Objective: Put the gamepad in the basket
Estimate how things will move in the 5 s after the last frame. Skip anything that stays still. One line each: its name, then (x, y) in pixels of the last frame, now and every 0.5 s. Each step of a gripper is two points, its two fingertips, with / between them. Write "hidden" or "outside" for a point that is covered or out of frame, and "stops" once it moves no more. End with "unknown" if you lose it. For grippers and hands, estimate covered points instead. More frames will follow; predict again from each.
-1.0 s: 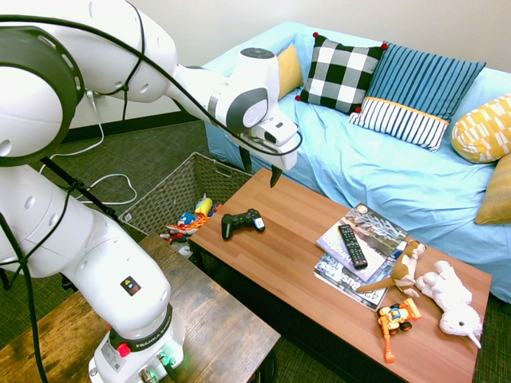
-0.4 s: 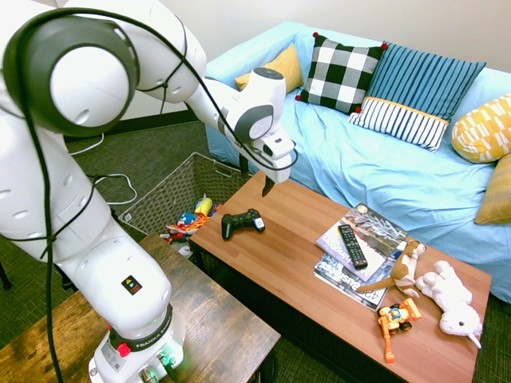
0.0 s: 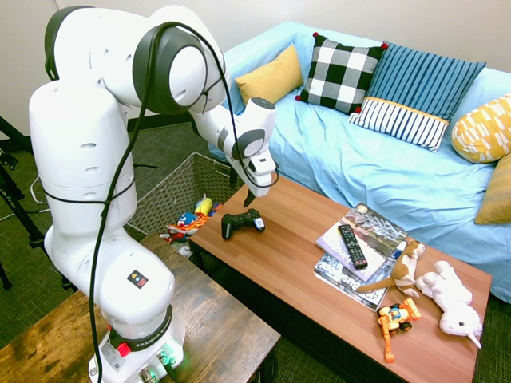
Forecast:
black gamepad: (243, 222) (243, 222) (243, 222) (243, 222) (244, 222) (247, 218) (234, 194) (205, 171) (197, 178) (195, 192) (193, 200)
gripper: (246, 205)/(234, 189) (245, 219)/(236, 202) (242, 226)/(236, 210) (245, 229)/(240, 213) (246, 231)/(241, 214) (247, 225)/(243, 214) (235, 196)/(228, 186) (205, 170)/(197, 164) (200, 187)/(192, 183) (199, 198)/(192, 193) (199, 198)/(190, 192)

